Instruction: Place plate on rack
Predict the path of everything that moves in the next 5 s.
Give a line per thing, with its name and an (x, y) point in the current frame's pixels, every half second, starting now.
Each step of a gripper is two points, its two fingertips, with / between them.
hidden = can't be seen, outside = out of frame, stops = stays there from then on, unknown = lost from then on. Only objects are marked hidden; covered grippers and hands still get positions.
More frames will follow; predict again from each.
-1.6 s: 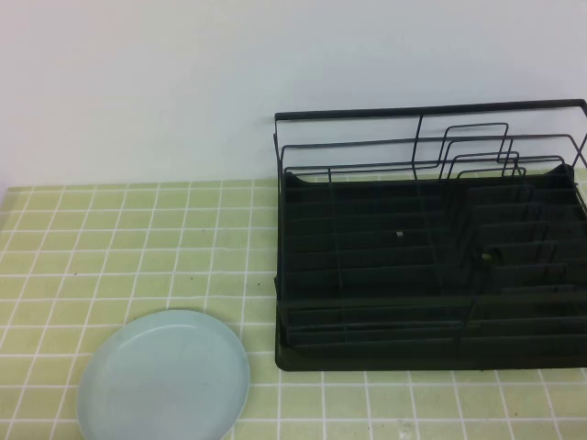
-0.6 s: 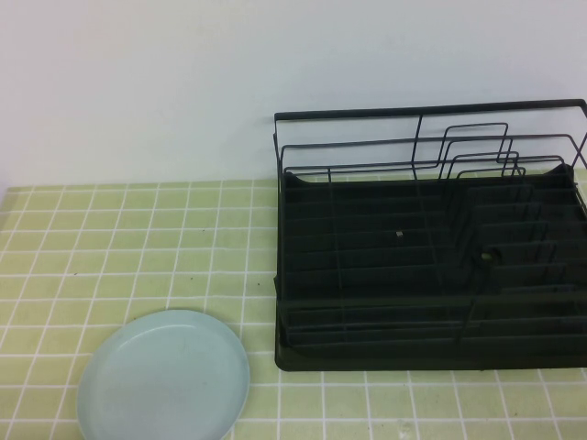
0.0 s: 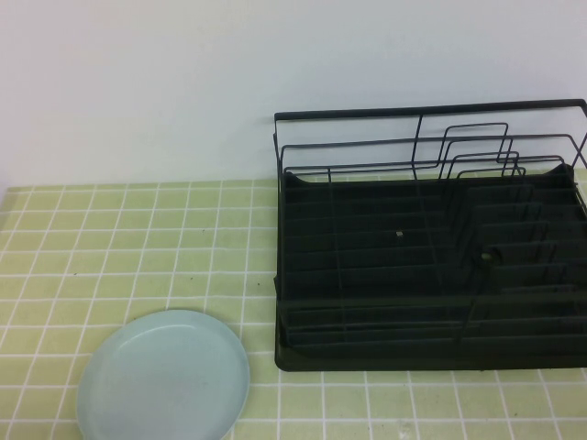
light blue plate: (163, 381) (163, 381) (163, 381) (163, 381) (163, 381) (163, 381) (163, 381) (163, 381) (163, 381) (161, 376) (157, 368)
left gripper: outside outside outside outside outside outside outside (68, 344)/(32, 349) (96, 358)/(62, 358) (95, 355)/(70, 354) (89, 346)/(70, 344)

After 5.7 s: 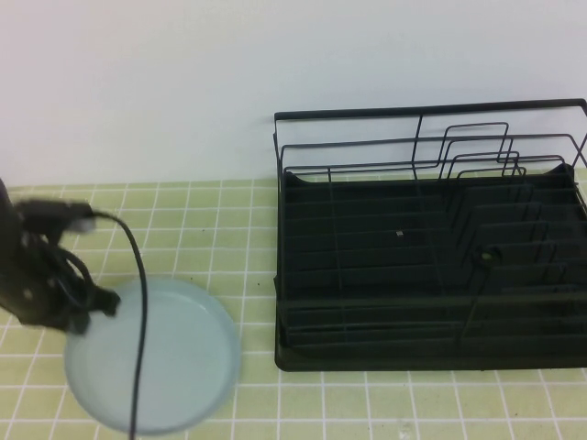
light blue plate: (152, 356) (213, 194) (273, 32) (477, 98) (572, 131) (585, 115) (585, 77) (585, 41) (577, 33) (559, 46) (536, 65)
left gripper: (81, 332)/(70, 329) (114, 174)/(104, 176) (147, 16)/(138, 22) (327, 31)/(317, 40) (422, 49)/(411, 59) (457, 62)/(432, 56) (484, 63)/(437, 33) (330, 98)/(292, 65) (132, 160)/(111, 143) (32, 226)/(19, 220) (9, 276)/(2, 272)

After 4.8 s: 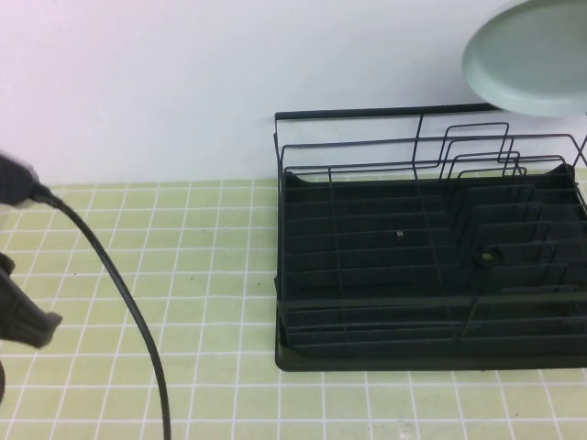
light blue plate: (548, 56) (516, 80) (497, 94) (496, 106) (492, 121) (492, 134) (495, 145) (499, 156) (491, 160) stops
left gripper: (13, 266)/(4, 258) (3, 291)/(0, 291) (47, 312)/(35, 304) (51, 306)/(39, 298) (52, 304)/(40, 296) (53, 302)/(41, 295) (53, 301)/(42, 293) (54, 299)/(42, 291) (54, 299)/(42, 291) (59, 293)/(47, 286) (16, 286)/(2, 280)
right gripper: outside (545, 42)/(545, 28) (526, 57)/(526, 42) (522, 68)/(523, 53) (515, 81)/(517, 66) (514, 94)/(516, 79) (517, 106)/(519, 92) (519, 119)/(522, 105) (525, 89)/(561, 119) outside outside

